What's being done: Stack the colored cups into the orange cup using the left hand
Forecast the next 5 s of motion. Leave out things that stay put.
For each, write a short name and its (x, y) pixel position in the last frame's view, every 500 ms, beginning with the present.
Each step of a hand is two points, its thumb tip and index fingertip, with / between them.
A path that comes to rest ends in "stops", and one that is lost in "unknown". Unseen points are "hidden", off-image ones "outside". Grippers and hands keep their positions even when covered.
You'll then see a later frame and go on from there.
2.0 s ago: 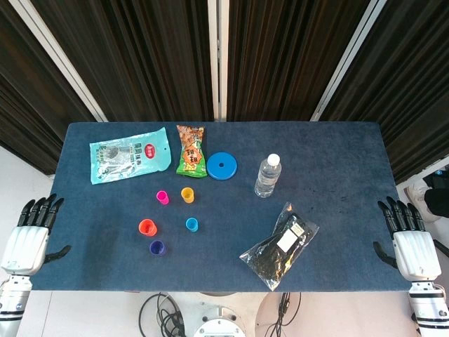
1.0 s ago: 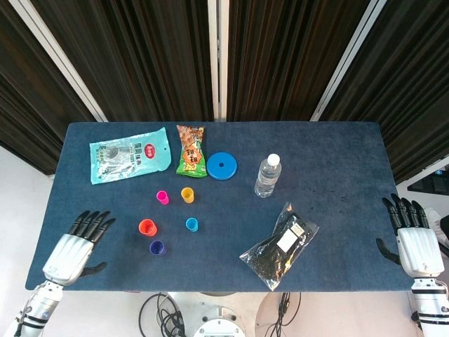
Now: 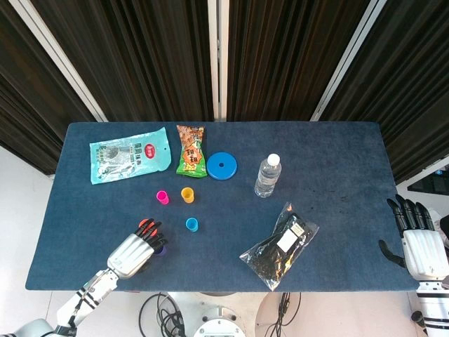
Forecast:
purple cup: (158, 248) (156, 250) (159, 251) (145, 230) (144, 226) (147, 227) (147, 227) hidden hidden hidden hidden
left hand: (152, 259)/(166, 242) (152, 257)/(162, 242) (155, 258)/(164, 244) (142, 239)/(149, 221) (139, 235)/(148, 213) (139, 235)/(153, 208) (164, 216)/(176, 186) (180, 208)/(192, 181) (181, 207)/(190, 184) (181, 205)/(190, 186) (185, 203)/(191, 185)

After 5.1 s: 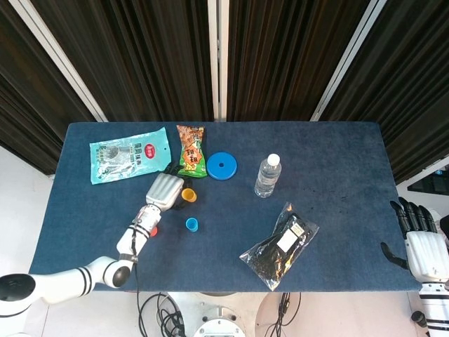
yellow cup: (189, 195) (159, 206) (138, 224) (142, 228) (146, 228) (146, 228) (146, 228) (146, 228) (146, 228) hidden (146, 228)
light blue cup: (192, 225) (192, 225) (192, 225) (192, 225) (192, 225) (192, 225) (192, 225) (192, 225) (190, 226) (179, 224) (144, 230)
left hand: (185, 203)/(192, 185) (157, 214)/(161, 194) (135, 232)/(139, 213) (137, 236)/(143, 213) (156, 235)/(165, 207) (183, 235)/(195, 210) (190, 235)/(203, 214) (190, 235)/(200, 217) (191, 234)/(198, 217) (180, 233)/(185, 215) (146, 238)/(149, 220)

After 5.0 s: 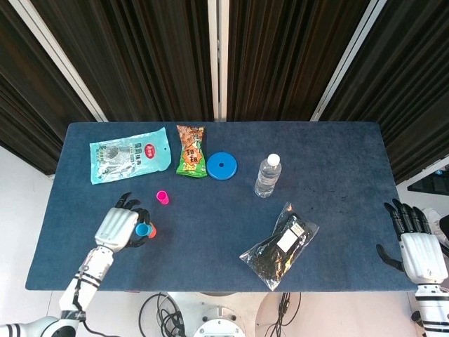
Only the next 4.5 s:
pink cup: (163, 197) (163, 197) (163, 197) (163, 197) (163, 197) (163, 197) (163, 196) (154, 202) (146, 212) (142, 224)
left hand: (146, 238)/(149, 220) (147, 237)/(149, 219) (147, 233)/(150, 213) (152, 220)/(158, 188) (161, 209)/(167, 183) (161, 206)/(166, 187) (164, 204)/(167, 187) (156, 209)/(157, 193) (147, 220)/(148, 204) (142, 232)/(144, 215)

